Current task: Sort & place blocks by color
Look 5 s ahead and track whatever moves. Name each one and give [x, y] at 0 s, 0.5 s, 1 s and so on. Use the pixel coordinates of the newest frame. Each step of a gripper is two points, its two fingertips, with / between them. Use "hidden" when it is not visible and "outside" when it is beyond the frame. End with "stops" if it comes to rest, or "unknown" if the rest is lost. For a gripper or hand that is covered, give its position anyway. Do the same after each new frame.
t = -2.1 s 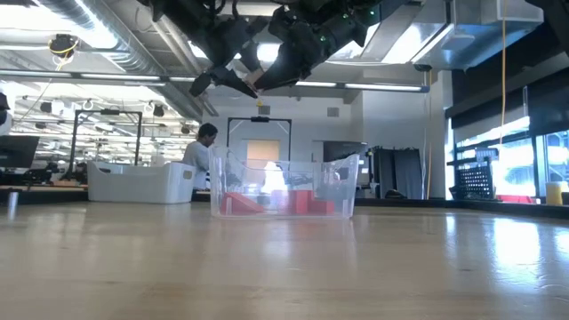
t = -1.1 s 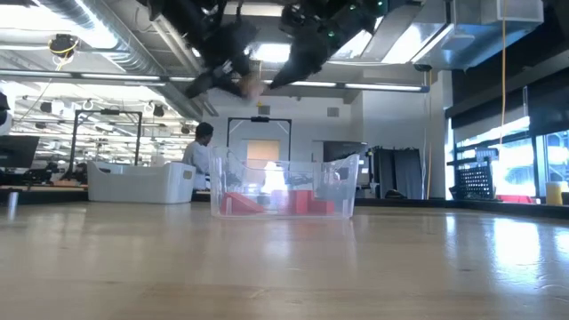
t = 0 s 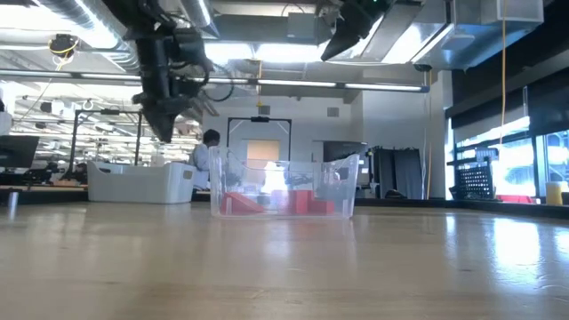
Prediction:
natural wooden block: [167, 132] [150, 155] [148, 160] hidden hidden hidden hidden hidden hidden hidden hidden
robot's left gripper: [166, 138]/[170, 140] [154, 160]/[160, 161] [147, 165]/[157, 168] [175, 146]/[184, 145] [193, 95]/[193, 93] [171, 65]/[165, 60] [167, 54]/[161, 46] stops
robot's right gripper: [321, 60]/[321, 60] [321, 60]/[321, 60] [322, 61]/[323, 62] [352, 74]/[351, 75] [428, 27]/[421, 41] [465, 54]/[460, 70] [559, 4]/[518, 55] outside outside outside outside

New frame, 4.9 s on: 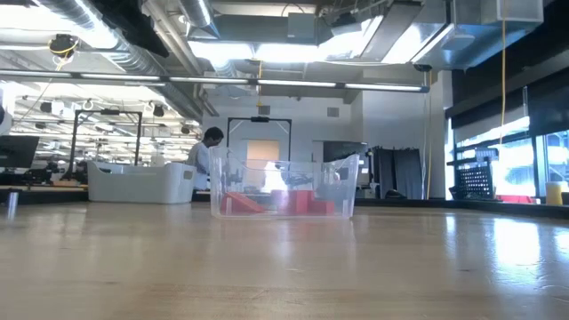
green block: hidden hidden hidden hidden [402, 124] [287, 41] [269, 34] [267, 38] [262, 44] [259, 47] [258, 45]
robot's left gripper: [167, 53]/[162, 46] [167, 53]/[162, 46] [167, 53]/[162, 46] [167, 53]/[162, 46] [174, 45]/[160, 49] [210, 3]/[198, 18] [232, 11]/[218, 28] [260, 14]/[248, 35] [260, 16]/[247, 38] [257, 40]/[241, 60] [269, 31]/[255, 53]
robot's right gripper: outside outside outside outside [394, 137]/[394, 137] [273, 47]/[281, 57] [256, 29]/[260, 41] [257, 27]/[258, 40] [248, 40]/[249, 53] [248, 42]/[249, 55] [245, 35]/[246, 49]

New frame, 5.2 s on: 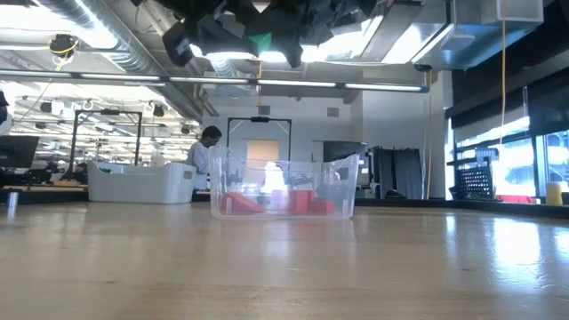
green block: [258, 44] [259, 43] [259, 45] [258, 47] [251, 49] [215, 50] [139, 17] hidden hidden hidden hidden
robot's left gripper: [270, 31]/[254, 51] [270, 29]/[253, 44] [273, 45]/[260, 61] [272, 50]/[262, 61] [266, 58]/[257, 68] [241, 63]/[231, 69] [121, 24]/[99, 12] outside outside outside outside
robot's right gripper: [245, 36]/[246, 49] [246, 35]/[247, 48] [246, 37]/[247, 50] [246, 36]/[247, 51] [272, 33]/[271, 59] [330, 43]/[329, 61] [341, 22]/[339, 41] outside/[341, 15] outside/[345, 1] outside/[350, 4] outside

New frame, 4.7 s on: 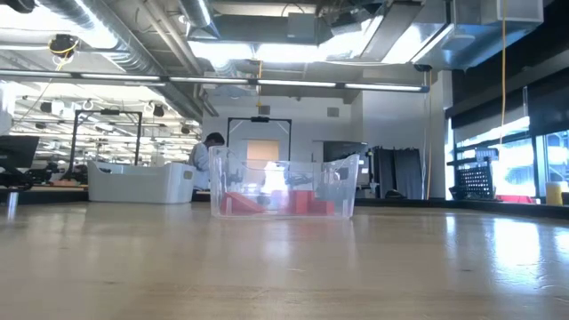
robot's left gripper: outside outside outside outside outside outside outside [104, 25]/[74, 7] [134, 41]/[117, 33] [144, 75]/[133, 68] [145, 76]/[135, 71]
robot's right gripper: outside/[351, 4] outside outside outside outside outside/[443, 26] [458, 32]/[438, 53] [454, 38]/[437, 55] [444, 55]/[432, 70] [440, 60]/[430, 74] [440, 59]/[430, 74]

